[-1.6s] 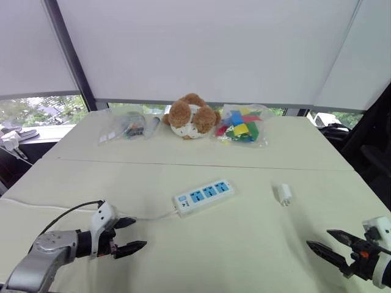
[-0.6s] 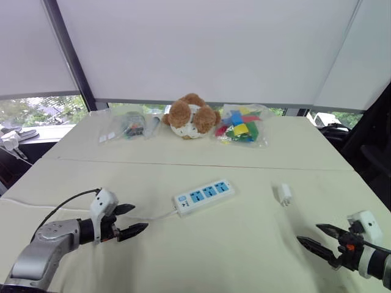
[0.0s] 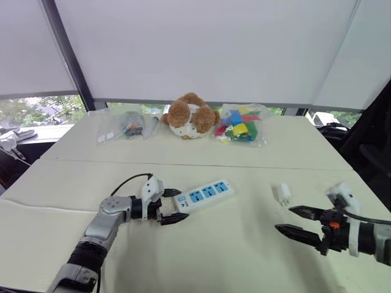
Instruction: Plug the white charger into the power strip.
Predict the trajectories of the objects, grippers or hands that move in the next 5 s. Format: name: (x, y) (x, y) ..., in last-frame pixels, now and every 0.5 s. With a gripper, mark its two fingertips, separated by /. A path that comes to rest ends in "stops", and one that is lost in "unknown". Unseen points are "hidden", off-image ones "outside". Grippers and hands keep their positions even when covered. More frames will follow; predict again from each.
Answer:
white power strip with blue sockets: (204, 197) (211, 206) (218, 213) (225, 216) (225, 215) (223, 217) (220, 219) stops
white charger: (284, 194) (287, 195) (290, 197) (295, 197) (295, 197) (293, 196) (289, 195) (293, 200) (304, 212) (315, 224) (318, 229)
left gripper: (181, 192)/(189, 215) (187, 197)/(192, 220) (193, 202)/(196, 225) (200, 203)/(202, 227) (200, 204)/(204, 229) (198, 206)/(203, 232) (195, 208)/(199, 234) (193, 208)/(197, 234) (195, 207)/(197, 232) stops
right gripper: (288, 209)/(274, 226) (307, 203)/(290, 216) (318, 196)/(300, 205) (300, 185)/(293, 191) (291, 185)/(287, 192) (286, 187)/(283, 193) (283, 189)/(280, 195) (287, 194)/(285, 200) (298, 205)/(296, 215) (309, 216)/(308, 230) (309, 218)/(308, 245)

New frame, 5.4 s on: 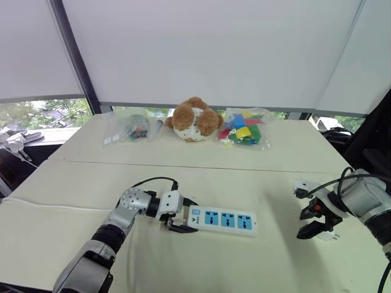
white power strip with blue sockets: (222, 221) (222, 221) (222, 221) (225, 224) (219, 226) (214, 225) (212, 225) (208, 225) (207, 227) stops
white charger: (324, 233) (324, 231) (323, 231) (252, 169) (239, 199) (236, 210) (234, 214) (231, 216) (230, 218) (233, 220) (235, 220)
left gripper: (199, 206)/(199, 230) (199, 206)/(199, 231) (199, 206)/(199, 231) (202, 206)/(200, 231) (196, 207)/(194, 232) (192, 206)/(189, 231) (189, 206)/(186, 231) (186, 207)/(183, 232) (186, 208)/(182, 233) stops
right gripper: (300, 219)/(297, 237) (310, 220)/(307, 239) (314, 222)/(313, 236) (250, 160)/(243, 166) (236, 190)/(229, 198) (233, 202)/(226, 209) (232, 206)/(225, 215) (229, 207)/(222, 217) (229, 209)/(221, 220) (231, 211)/(223, 223) (233, 212)/(224, 225)

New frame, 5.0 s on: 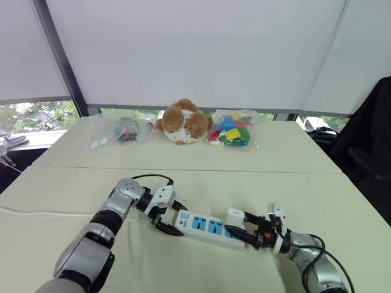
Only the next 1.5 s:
right gripper: (233, 212)/(224, 225) (228, 209)/(221, 221) (225, 211)/(223, 221) (224, 212)/(224, 223)

